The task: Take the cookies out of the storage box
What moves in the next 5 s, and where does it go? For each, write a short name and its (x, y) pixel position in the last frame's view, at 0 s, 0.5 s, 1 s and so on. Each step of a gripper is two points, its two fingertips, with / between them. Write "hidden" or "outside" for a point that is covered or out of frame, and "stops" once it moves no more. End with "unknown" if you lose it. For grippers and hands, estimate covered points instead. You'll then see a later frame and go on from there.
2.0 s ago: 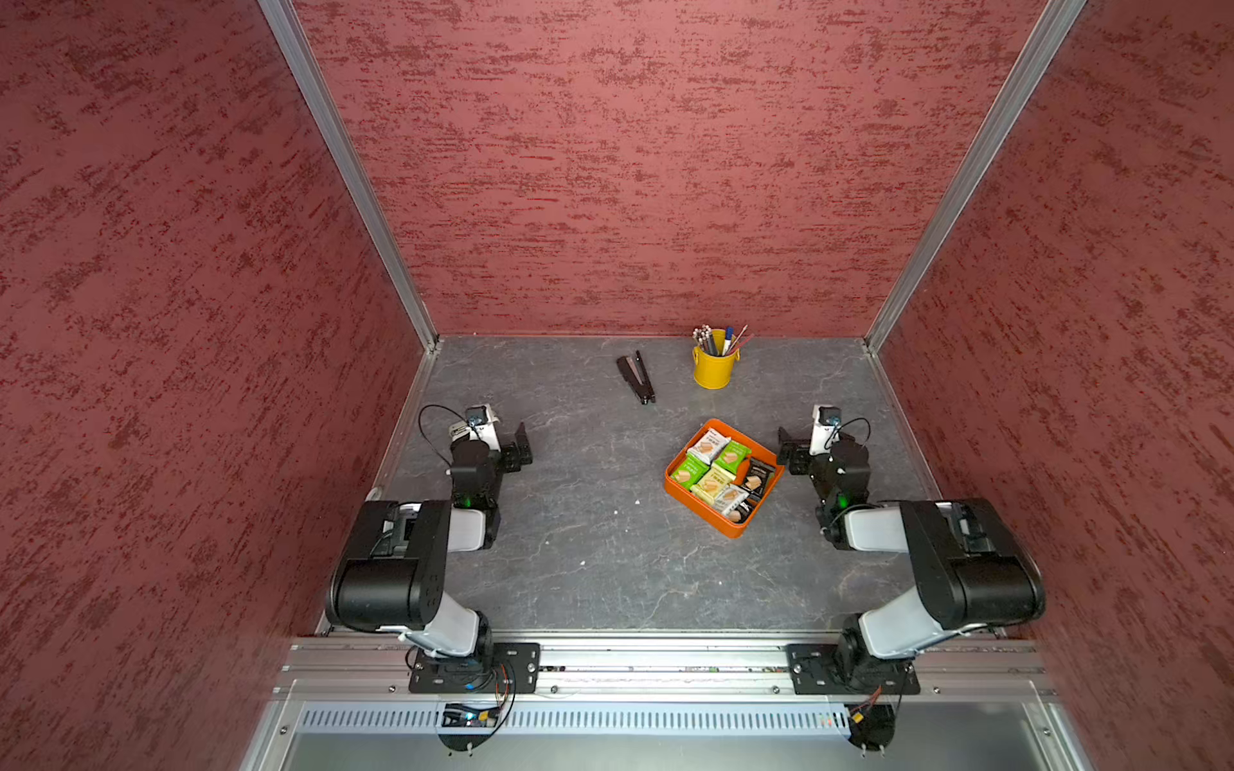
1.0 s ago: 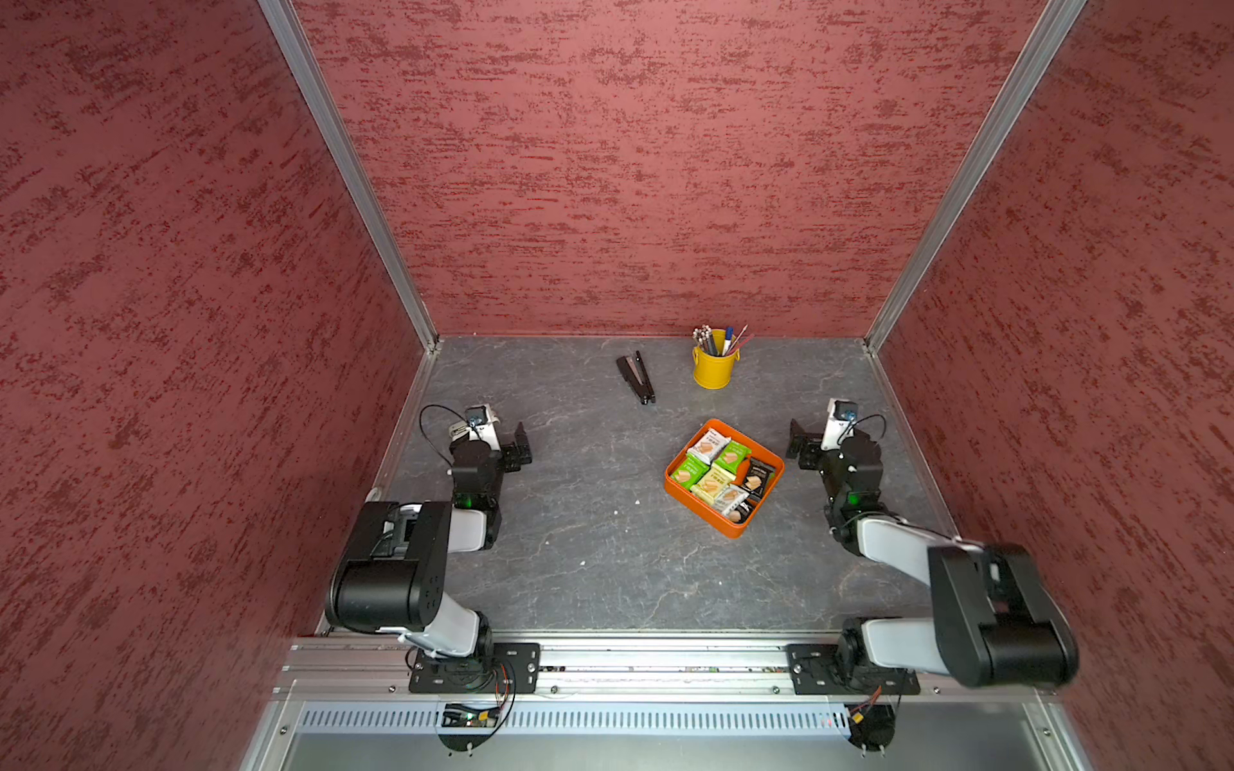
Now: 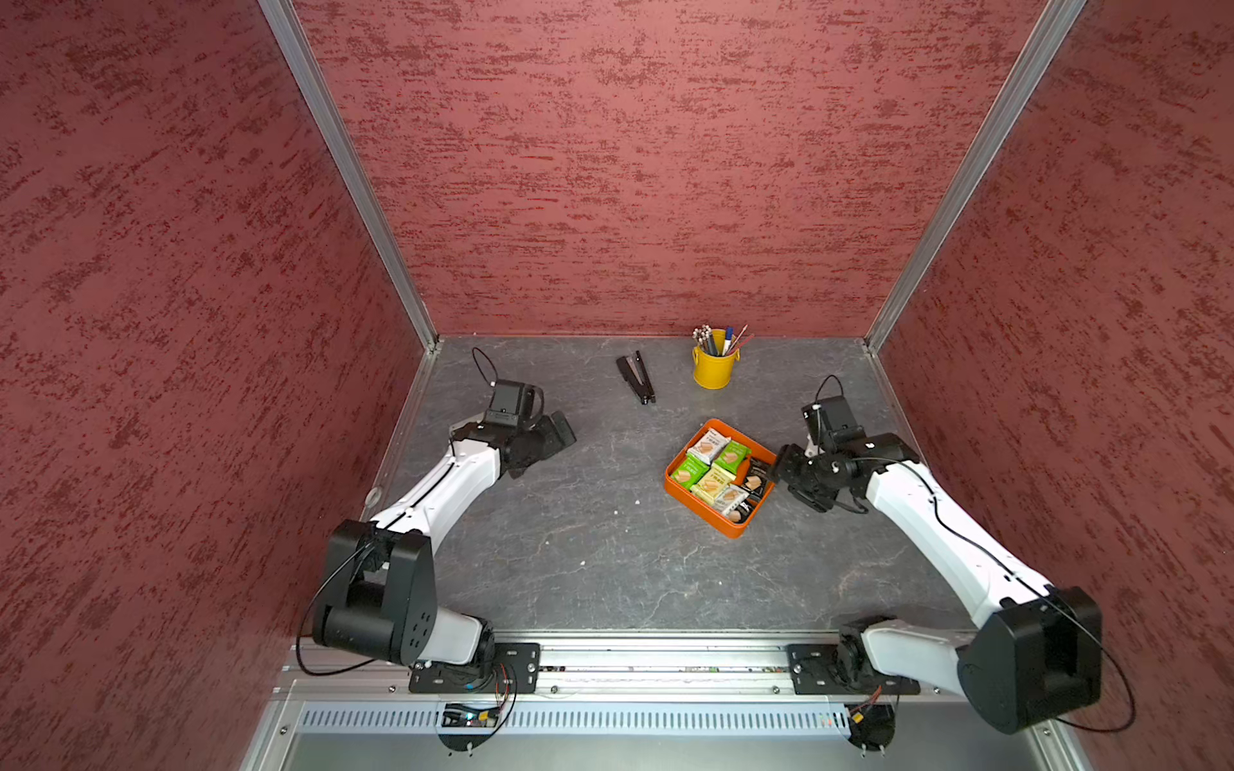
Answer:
orange storage box: (725, 476) (723, 476) (712, 482) (693, 482) (661, 493) stops
black cookie packet: (758, 476) (756, 476) (740, 472) (715, 465) (677, 470) stops
green cookie packet: (731, 457) (731, 457) (710, 465) (689, 464) (652, 476) stops
pale yellow cookie packet: (712, 484) (712, 484) (704, 495) (691, 498) (663, 511) stops
robot's left gripper: (534, 456)/(572, 433) (542, 479)/(580, 453) (542, 481)/(580, 453) (542, 483)/(578, 453) (539, 489)/(575, 458) (539, 494)/(575, 464) (549, 496)/(585, 467) (550, 495)/(584, 463) (550, 493)/(585, 461) (551, 489)/(586, 458) (555, 485)/(590, 454)
robot's right gripper: (766, 476)/(794, 494) (748, 497)/(766, 506) (755, 497)/(757, 498) (731, 476)/(733, 476) (704, 487)/(706, 486) (693, 480)/(715, 476) (669, 458)/(693, 452) (667, 468)/(690, 460) stops

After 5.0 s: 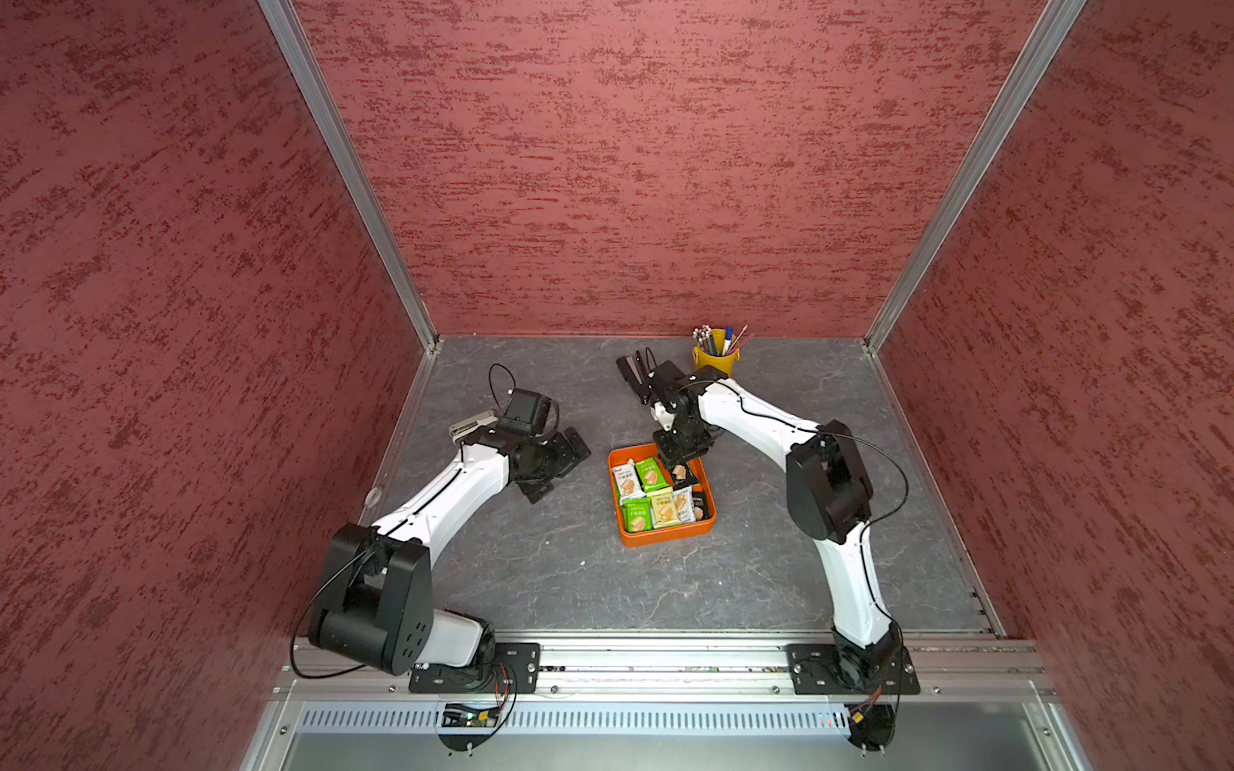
black cookie packet: (681, 472) (686, 468) (721, 453) (735, 447) stops
robot's left gripper: (554, 486)/(590, 454) (572, 473)/(608, 444) (582, 475)/(620, 450) (578, 479)/(616, 452) (579, 483)/(619, 457) (587, 476)/(626, 450) (577, 463)/(614, 436) (561, 455)/(596, 428) (552, 452)/(587, 427) stops
robot's right gripper: (668, 465)/(684, 459) (674, 457)/(691, 453) (715, 440)/(733, 438) (724, 436)/(741, 434) (721, 436)/(742, 434) (718, 425)/(744, 425) (677, 450)/(699, 448) (663, 465)/(682, 461) stops

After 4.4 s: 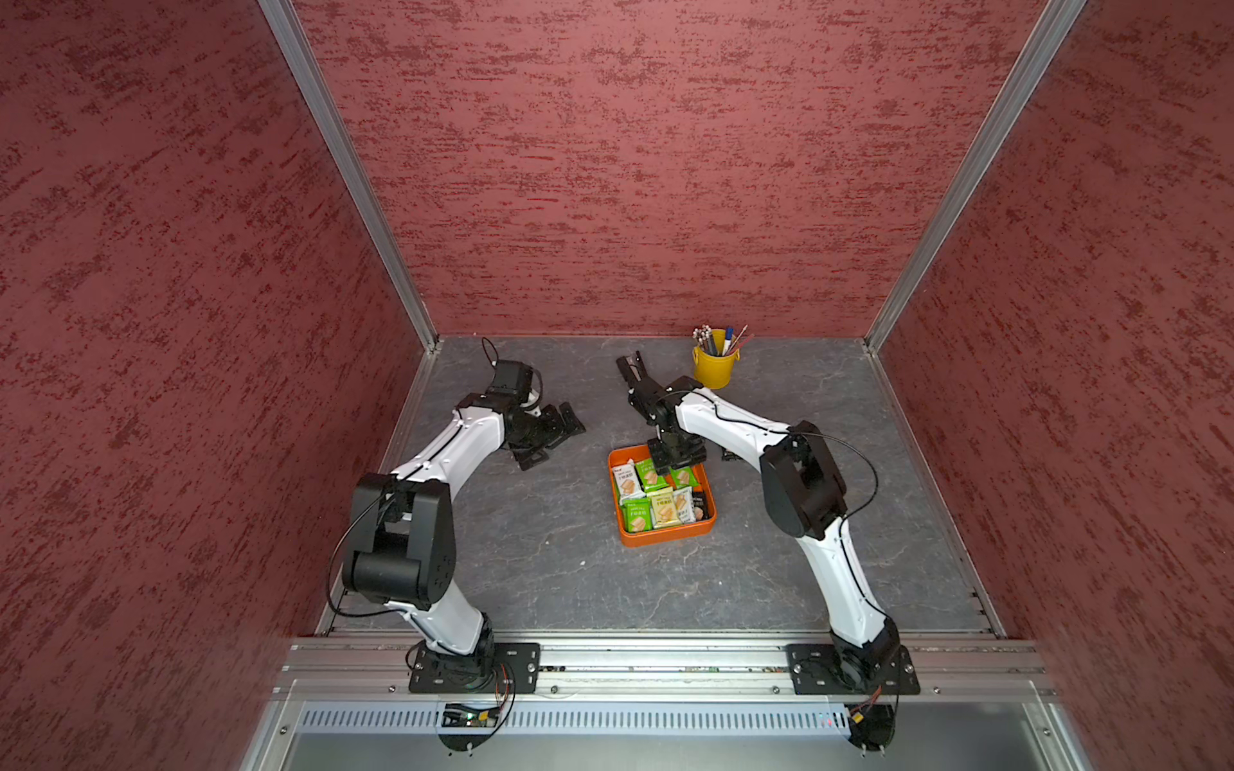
green cookie packet: (681, 474) (680, 475) (679, 476) (679, 476) (681, 469) (690, 456) (740, 444) (753, 441) stops
robot's left gripper: (549, 455)/(584, 430) (548, 457)/(583, 431) (547, 459)/(582, 433) (546, 462)/(582, 435) (551, 456)/(586, 430) (566, 443)/(602, 420) (579, 441)/(619, 421) (575, 451)/(615, 429) (567, 463)/(608, 440) (567, 462)/(608, 439) (551, 456)/(589, 430)
robot's right gripper: (668, 471)/(692, 463) (666, 472)/(689, 465) (666, 472)/(689, 465) (668, 471)/(685, 465) (668, 458)/(685, 453) (674, 444)/(692, 440) (729, 433)/(747, 430) (746, 428)/(764, 427) (744, 431)/(761, 430) (742, 433)/(767, 433) (726, 448)/(752, 452)

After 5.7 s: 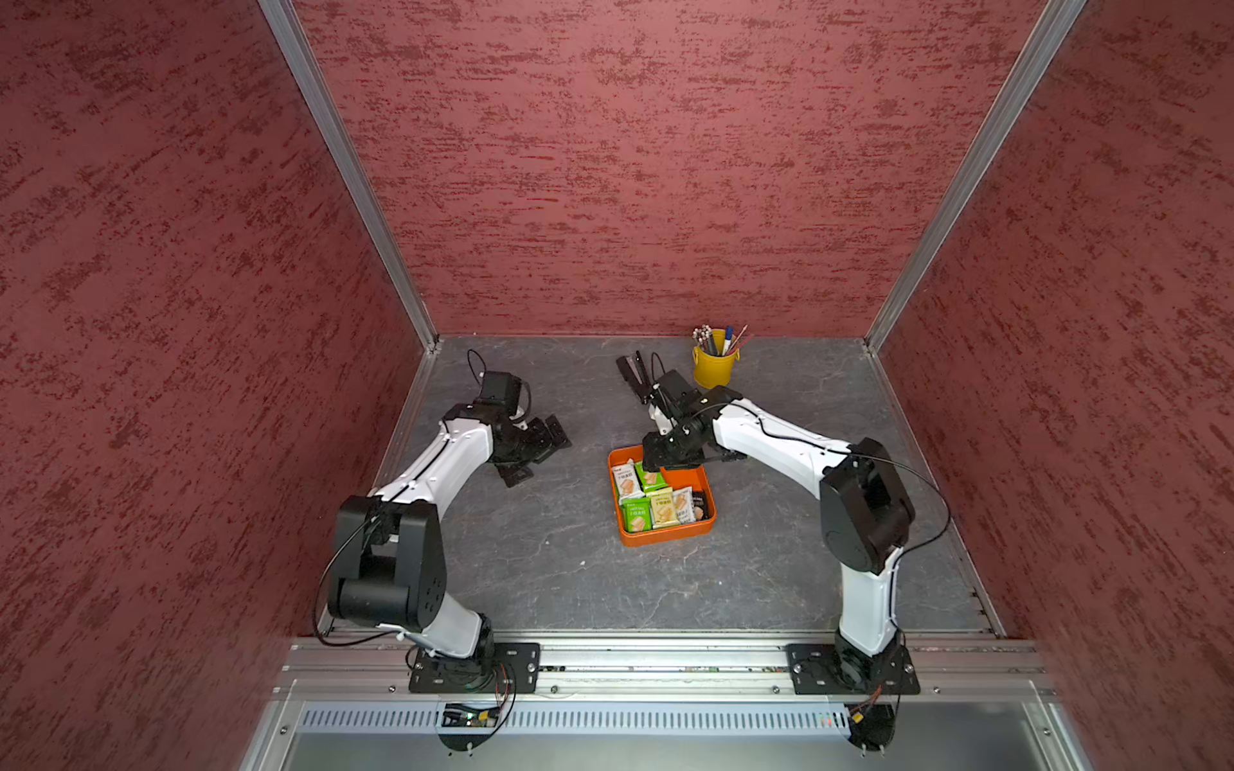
green cookie packet: (650, 476) (651, 477) (654, 478) (656, 478) (657, 480) (660, 478) (681, 467) (733, 445) (770, 441) stops
robot's left gripper: (533, 472)/(570, 444) (528, 480)/(565, 451) (529, 480)/(565, 450) (530, 477)/(564, 447) (530, 477)/(564, 446) (532, 469)/(566, 437) (565, 451)/(601, 424) (571, 443)/(607, 416) (559, 450)/(596, 421) stops
robot's right gripper: (644, 468)/(669, 466) (638, 475)/(662, 469) (640, 477)/(664, 469) (641, 474)/(665, 465) (645, 476)/(662, 470) (644, 474)/(661, 468) (664, 461)/(682, 457) (721, 435)/(739, 434) (763, 434)/(781, 436) (769, 427)/(787, 429) (766, 428)/(793, 431)

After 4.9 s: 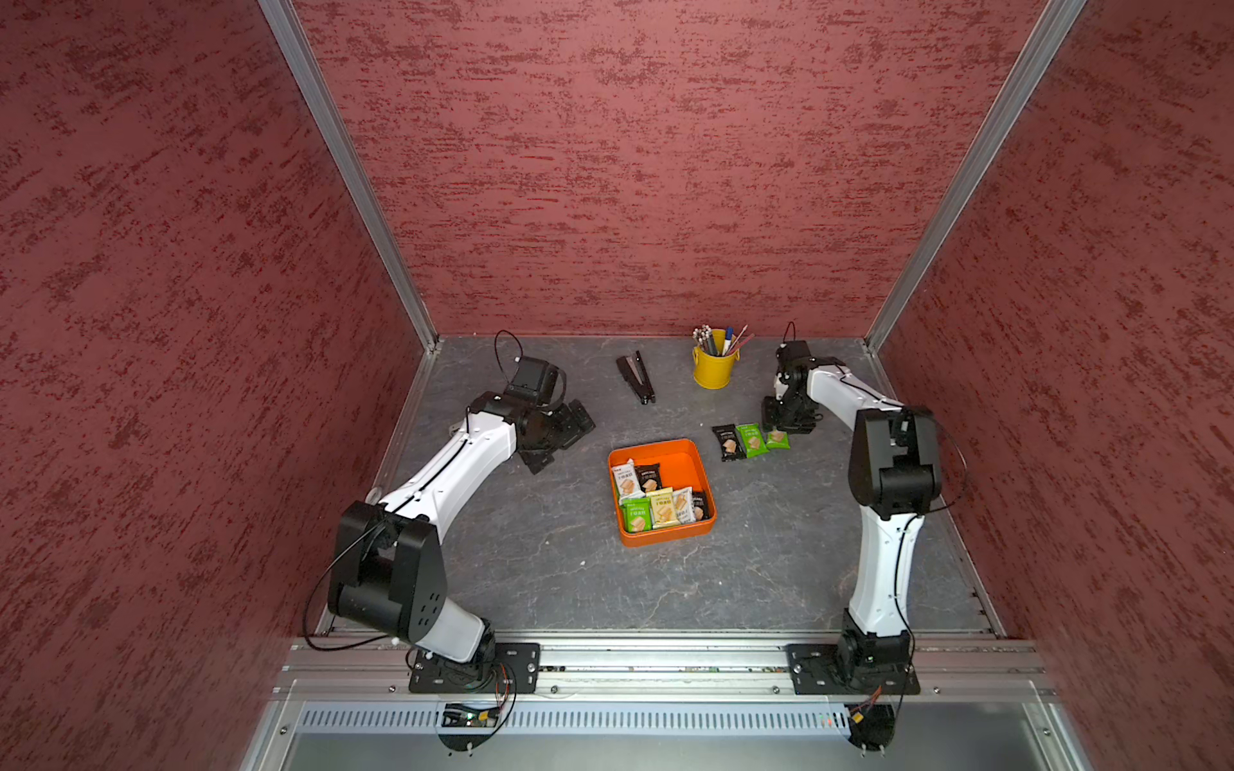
pale yellow cookie packet: (661, 509) (661, 509) (661, 509) (661, 509) (662, 509) (663, 511) (664, 511) (665, 500) (667, 488) (715, 471) (739, 474)
robot's left gripper: (554, 457)/(592, 428) (559, 454)/(596, 426) (564, 457)/(600, 430) (558, 459)/(593, 434) (548, 462)/(584, 436) (546, 461)/(582, 435) (546, 461)/(582, 434) (545, 460)/(581, 433) (551, 461)/(587, 434) (569, 464)/(606, 439) (583, 465)/(622, 441)
robot's right gripper: (768, 429)/(791, 431) (764, 422)/(790, 428) (702, 448)/(726, 455) (649, 480)/(674, 480) (644, 512)/(671, 507) (652, 512)/(679, 506) (650, 514)/(677, 507) (654, 513)/(673, 508) (650, 478)/(671, 474) (698, 456)/(719, 453) (731, 469)/(750, 467)

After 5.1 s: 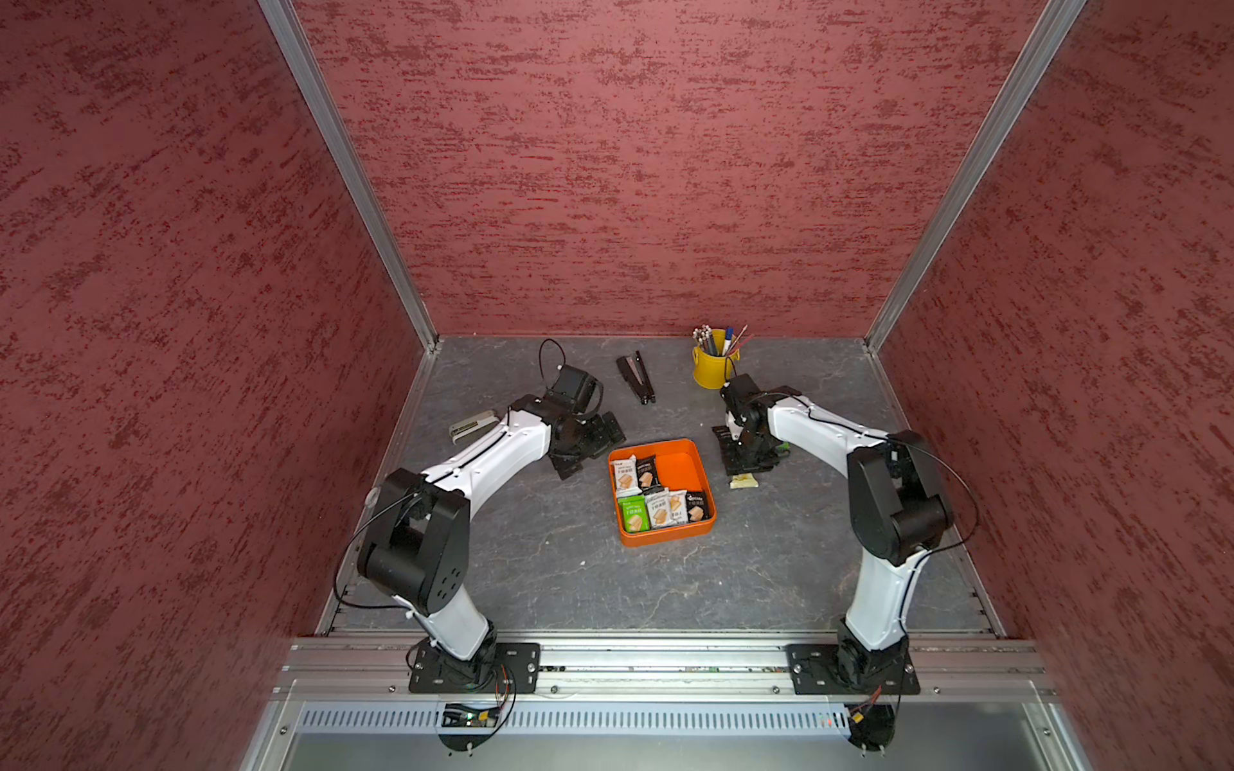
robot's left gripper: (583, 466)/(622, 441) (582, 467)/(622, 442) (579, 464)/(618, 439) (557, 470)/(593, 442) (545, 469)/(581, 440) (533, 471)/(569, 442) stops
robot's right gripper: (729, 473)/(748, 471) (723, 482)/(745, 480) (716, 465)/(743, 465) (673, 454)/(694, 456) (640, 466)/(661, 465) (639, 470)/(662, 468) (640, 474)/(664, 471) (646, 472)/(673, 467) (648, 473)/(677, 470) (636, 471)/(663, 470) (635, 469)/(662, 466)

